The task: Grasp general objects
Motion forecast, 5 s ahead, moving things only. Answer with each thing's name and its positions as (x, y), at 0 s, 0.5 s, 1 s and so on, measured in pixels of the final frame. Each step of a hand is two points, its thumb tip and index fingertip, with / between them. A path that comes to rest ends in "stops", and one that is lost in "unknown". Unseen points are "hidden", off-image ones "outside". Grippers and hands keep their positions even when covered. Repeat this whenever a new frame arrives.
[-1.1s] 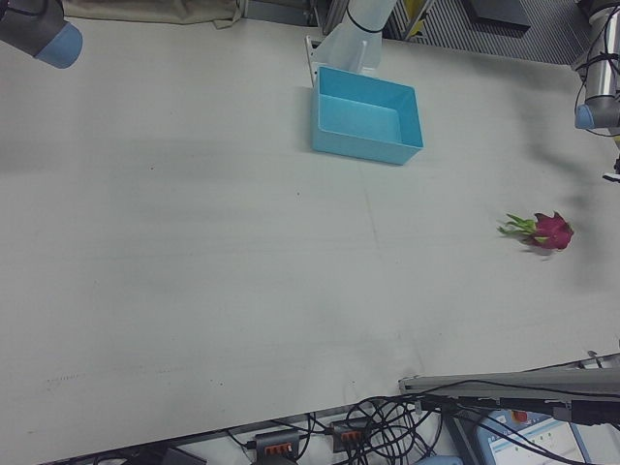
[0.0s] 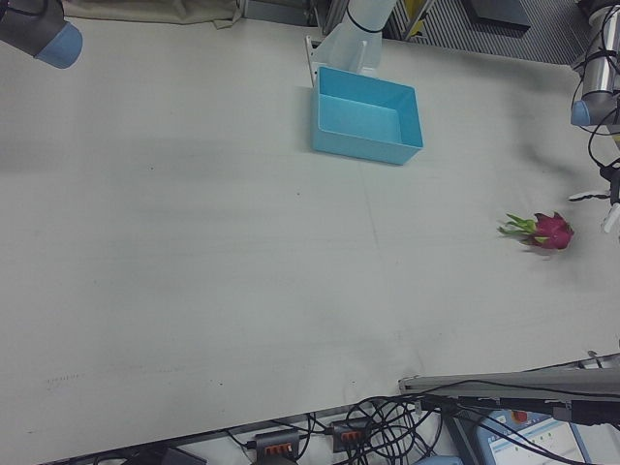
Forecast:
pink dragon fruit with green leaves: (542, 232) (541, 233) (538, 232) (536, 229) (534, 228) (532, 226) (532, 219) (531, 203) (527, 181) (523, 158) (512, 133)
white five-fingered robot hand: (570, 199)/(605, 231) (561, 210)/(593, 246) (554, 216)/(579, 256) (548, 214)/(565, 255) (545, 213)/(558, 251) (541, 211)/(551, 247) (541, 203)/(547, 238) (543, 186)/(545, 222) (543, 166)/(536, 202) (544, 145)/(527, 183) (537, 123)/(514, 158)

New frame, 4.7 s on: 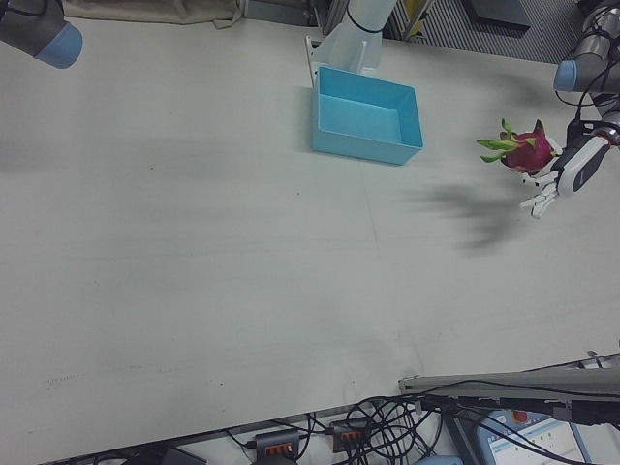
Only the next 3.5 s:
pink dragon fruit with green leaves: (521, 151) (508, 125) (494, 99) (455, 85) (418, 75) (400, 79) (384, 90) (371, 108)
white five-fingered robot hand: (544, 139)/(524, 176) (533, 116)/(509, 150) (521, 93)/(493, 123) (481, 80)/(452, 109) (444, 70)/(413, 99) (427, 71)/(394, 103) (431, 78)/(398, 122) (453, 89)/(424, 153)

